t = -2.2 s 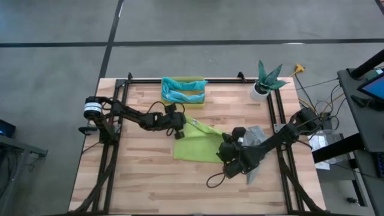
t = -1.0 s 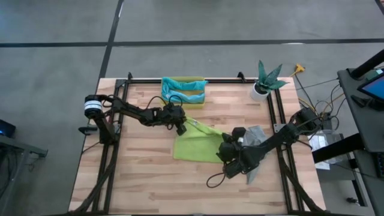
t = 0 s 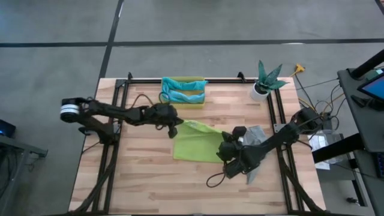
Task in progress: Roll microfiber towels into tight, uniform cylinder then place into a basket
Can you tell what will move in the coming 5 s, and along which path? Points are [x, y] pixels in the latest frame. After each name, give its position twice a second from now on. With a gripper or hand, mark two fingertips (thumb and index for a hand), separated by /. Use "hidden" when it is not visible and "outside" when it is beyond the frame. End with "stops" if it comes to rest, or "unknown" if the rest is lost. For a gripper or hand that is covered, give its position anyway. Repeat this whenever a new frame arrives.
green microfiber towel: [199, 143] [200, 147] [202, 147] [202, 144] [203, 146] stops
robot's left gripper: [183, 122]/[183, 122] [176, 134]/[176, 134] [177, 138]/[177, 138] [175, 131]/[175, 131] [177, 146]/[177, 146] [177, 153]/[177, 153] [176, 154]/[176, 154] [177, 156]/[177, 156] [178, 158]/[177, 162] [176, 163]/[174, 165] [181, 163]/[180, 165]
robot's right gripper: [222, 132]/[222, 132] [222, 142]/[222, 142] [230, 131]/[230, 131] [229, 125]/[229, 125] [228, 143]/[228, 143] [231, 153]/[231, 153] [230, 157]/[230, 157] [230, 163]/[230, 161] [229, 165]/[230, 159] [232, 165]/[232, 159] [233, 168]/[231, 163]

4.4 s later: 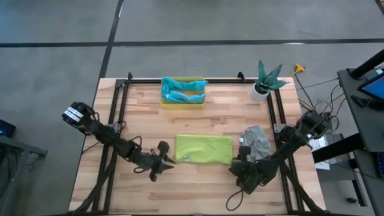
green microfiber towel: [204, 149] [204, 149] [204, 149] [204, 149] [203, 151] [202, 157] [202, 160] stops
robot's left gripper: [175, 163]/[174, 166] [181, 164]/[180, 166] [182, 162]/[181, 165] [182, 162]/[181, 164] [183, 162]/[181, 164] [186, 165]/[185, 167] [185, 167]/[183, 172] [187, 163]/[184, 170] [191, 168]/[188, 176] [194, 173]/[191, 182] [198, 162]/[198, 169]
robot's right gripper: [232, 165]/[232, 159] [233, 169]/[231, 163] [232, 166]/[230, 160] [228, 166]/[227, 163] [225, 169]/[225, 168] [219, 178]/[219, 178] [217, 184]/[217, 183] [213, 184]/[213, 184] [209, 178]/[209, 178] [206, 171]/[206, 171] [206, 170]/[206, 170]

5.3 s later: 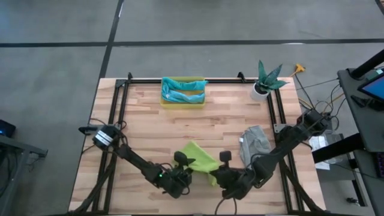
green microfiber towel: [200, 161] [200, 160] [199, 160] [200, 160] [200, 160] [203, 159] [207, 159] [207, 156] [206, 160] [206, 166] [206, 170]
robot's left gripper: [195, 159]/[195, 166] [191, 156]/[191, 164] [184, 155]/[184, 162] [182, 158]/[182, 164] [181, 165]/[181, 168] [186, 160]/[186, 164] [190, 159]/[190, 162] [188, 157]/[188, 157] [178, 161]/[178, 161] [176, 172]/[176, 172] [176, 178]/[176, 178]
robot's right gripper: [210, 172]/[210, 172] [214, 176]/[214, 176] [215, 174]/[215, 174] [218, 174]/[218, 174] [218, 174]/[218, 174] [218, 174]/[218, 174] [218, 174]/[218, 174] [222, 171]/[222, 171] [229, 182]/[229, 182] [232, 189]/[232, 189] [229, 192]/[229, 192]

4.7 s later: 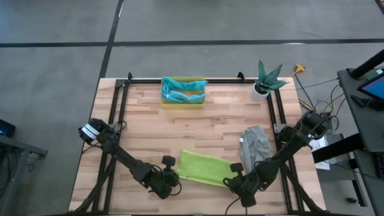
robot's left gripper: [177, 176]/[177, 176] [175, 180]/[175, 180] [174, 178]/[172, 184] [172, 168]/[170, 176] [170, 171]/[168, 178] [170, 172]/[168, 176] [171, 175]/[170, 177] [173, 176]/[172, 178] [173, 175]/[172, 177] [172, 174]/[170, 178] [173, 172]/[171, 177]
robot's right gripper: [232, 189]/[232, 189] [229, 192]/[229, 191] [230, 189]/[229, 181] [230, 192]/[229, 183] [230, 197]/[228, 189] [233, 201]/[231, 196] [232, 199]/[230, 193] stops

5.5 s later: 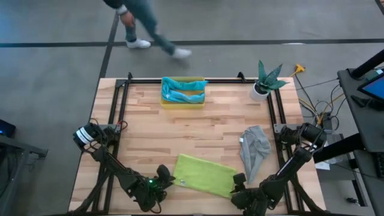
passerby's hand: [134, 22]/[132, 27] [219, 7]/[216, 13] [255, 29]/[251, 34] [334, 47]/[328, 51] outside outside outside outside outside outside outside
robot's left gripper: [175, 178]/[173, 182] [173, 181]/[171, 185] [175, 177]/[172, 180] [175, 180]/[173, 183] [173, 183]/[173, 183] [174, 183]/[174, 183] [175, 180]/[175, 180] [177, 163]/[177, 163] [179, 141]/[179, 141] [181, 136]/[181, 136] [177, 153]/[177, 153]
robot's right gripper: [231, 199]/[230, 193] [231, 199]/[230, 193] [231, 198]/[230, 193] [231, 198]/[230, 193] [232, 199]/[231, 195] [232, 198]/[232, 198] [228, 194]/[228, 194] [229, 175]/[229, 175] [236, 152]/[236, 152] [237, 147]/[237, 147] [234, 176]/[234, 176]

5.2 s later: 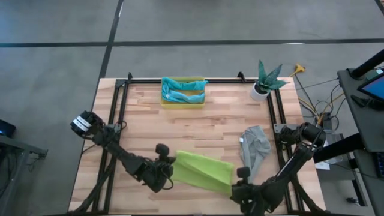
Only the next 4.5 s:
robot's left gripper: [176, 158]/[176, 158] [174, 163]/[174, 163] [175, 164]/[175, 164] stops
robot's right gripper: [232, 186]/[232, 186] [235, 182]/[235, 182] [228, 194]/[228, 192] [228, 193]/[226, 187] [229, 193]/[228, 190] [228, 192]/[227, 189] [228, 192]/[227, 189] [227, 191]/[226, 188] stops

